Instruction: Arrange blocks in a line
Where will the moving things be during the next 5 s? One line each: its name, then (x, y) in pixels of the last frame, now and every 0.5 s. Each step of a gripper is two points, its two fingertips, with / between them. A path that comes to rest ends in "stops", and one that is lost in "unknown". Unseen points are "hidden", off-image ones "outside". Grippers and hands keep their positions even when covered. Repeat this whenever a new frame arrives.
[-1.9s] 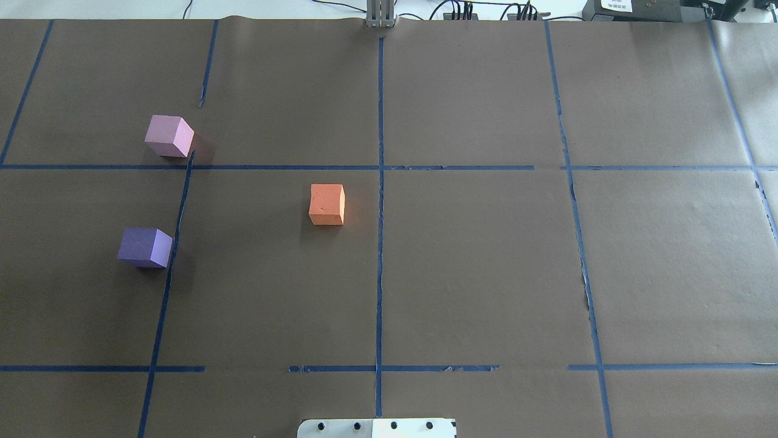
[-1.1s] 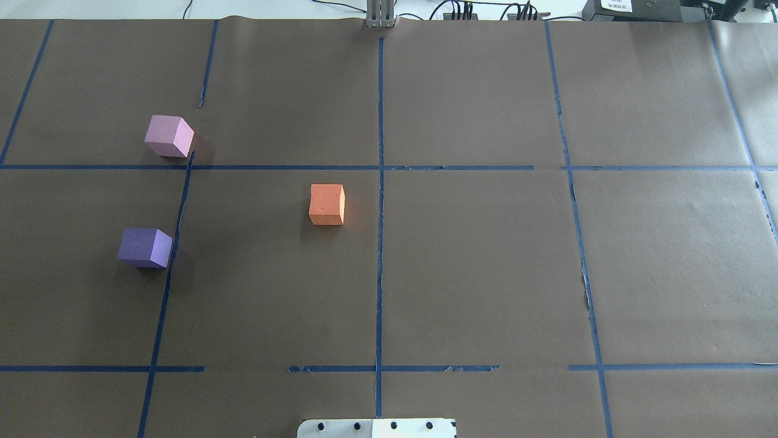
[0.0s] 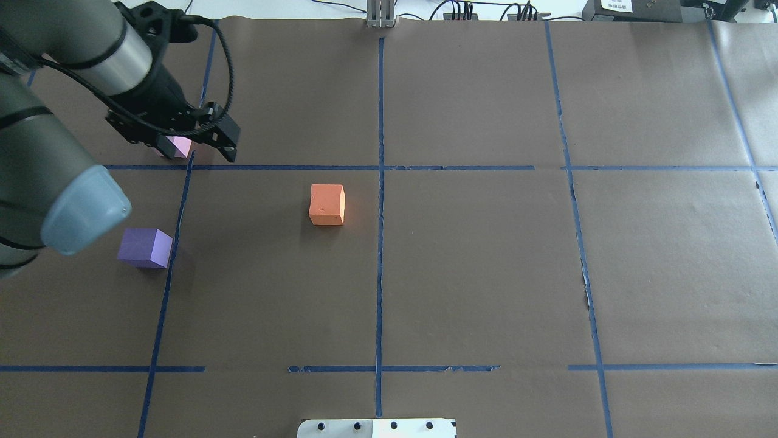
orange cube: (327, 204) (327, 204) (327, 204) (327, 204) (327, 204) (327, 204) (329, 204) (315, 194) (262, 184) (195, 174) (170, 172)
robot's left gripper: (172, 153)/(227, 156) (247, 192)/(299, 197) (282, 194)/(330, 193) (295, 194)/(341, 191) (303, 203)/(348, 200) (304, 208)/(348, 206) (311, 209)/(347, 207) (314, 200)/(339, 198) (247, 190)/(274, 188) (178, 176)/(205, 177) (158, 164)/(184, 166)

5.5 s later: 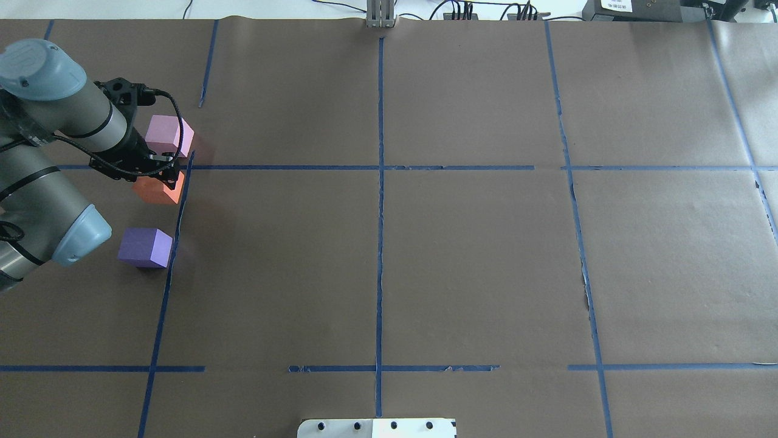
robot's left gripper: (147, 185)/(173, 186) (145, 193)/(170, 194) (142, 195)/(167, 196) (135, 192)/(174, 193) (131, 186)/(177, 187) (104, 134)/(150, 142) outside/(24, 91) outside outside outside outside

